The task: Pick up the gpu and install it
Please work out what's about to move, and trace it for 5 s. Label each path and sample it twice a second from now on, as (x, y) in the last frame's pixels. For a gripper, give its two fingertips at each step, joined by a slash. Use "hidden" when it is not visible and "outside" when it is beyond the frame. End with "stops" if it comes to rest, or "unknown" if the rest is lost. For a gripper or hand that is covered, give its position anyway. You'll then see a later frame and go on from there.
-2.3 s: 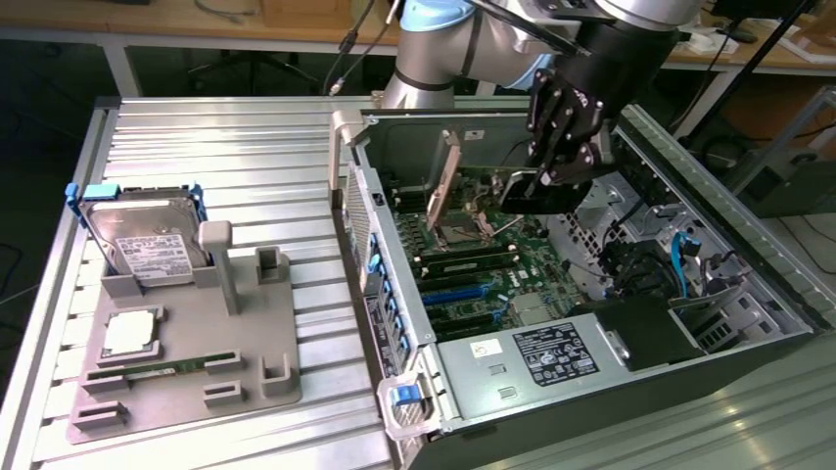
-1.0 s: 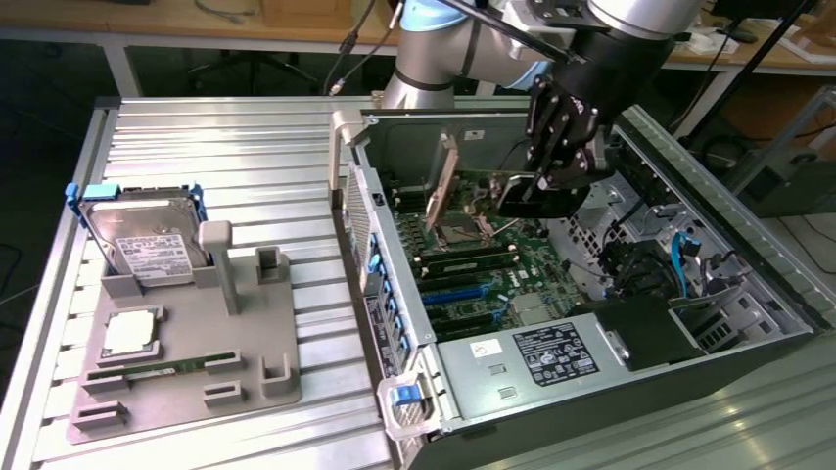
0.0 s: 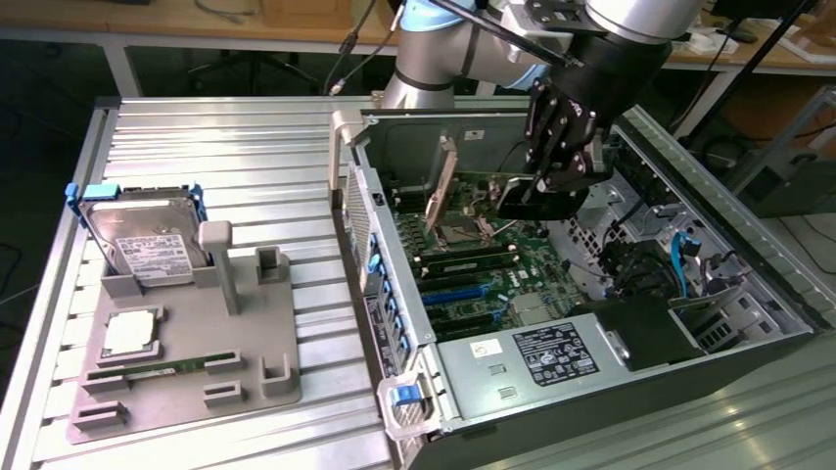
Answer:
graphics card with metal bracket: (496, 197) (496, 198) (496, 199) (495, 200) (495, 201) (495, 201) (495, 202) (495, 204) (494, 208) (493, 211) (492, 214)
gripper: (527, 185)/(532, 198) (527, 187)/(531, 199) (526, 188)/(531, 200) (526, 189)/(530, 201) (525, 190)/(530, 202) (525, 191)/(529, 203) (525, 191)/(529, 203) (524, 192)/(528, 204) (522, 196)/(527, 209) stops

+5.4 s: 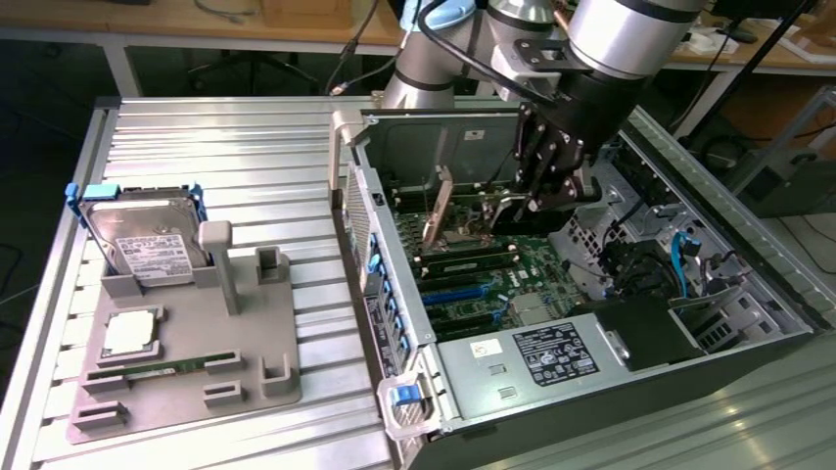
graphics card with metal bracket: (491, 217) (490, 221) (488, 224) (487, 227) (487, 228) (485, 230) (483, 235) (480, 243) (477, 250) (474, 254) (471, 258)
gripper: (518, 204)/(523, 216) (515, 209)/(521, 221) (514, 211)/(520, 223) (513, 214)/(518, 226) (513, 214)/(518, 226) (511, 218)/(516, 230) (508, 224)/(513, 235) (505, 230)/(510, 242) (500, 237)/(506, 249) (494, 242)/(499, 253) (489, 245)/(495, 257)

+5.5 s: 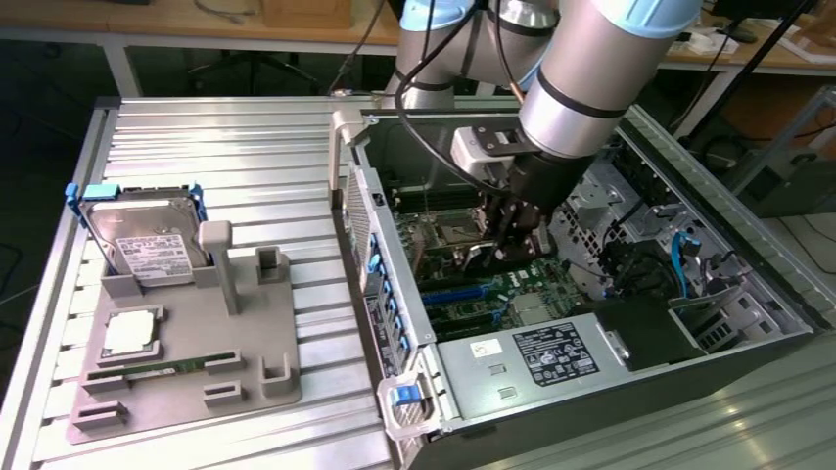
graphics card with metal bracket: (468, 262) (464, 266) (462, 269) (460, 272) (458, 274) (456, 277) stops
gripper: (487, 248)/(492, 260) (484, 251)/(489, 263) (479, 255)/(484, 267) (475, 259)/(480, 271) (473, 261)/(478, 273) (470, 264)/(475, 276) stops

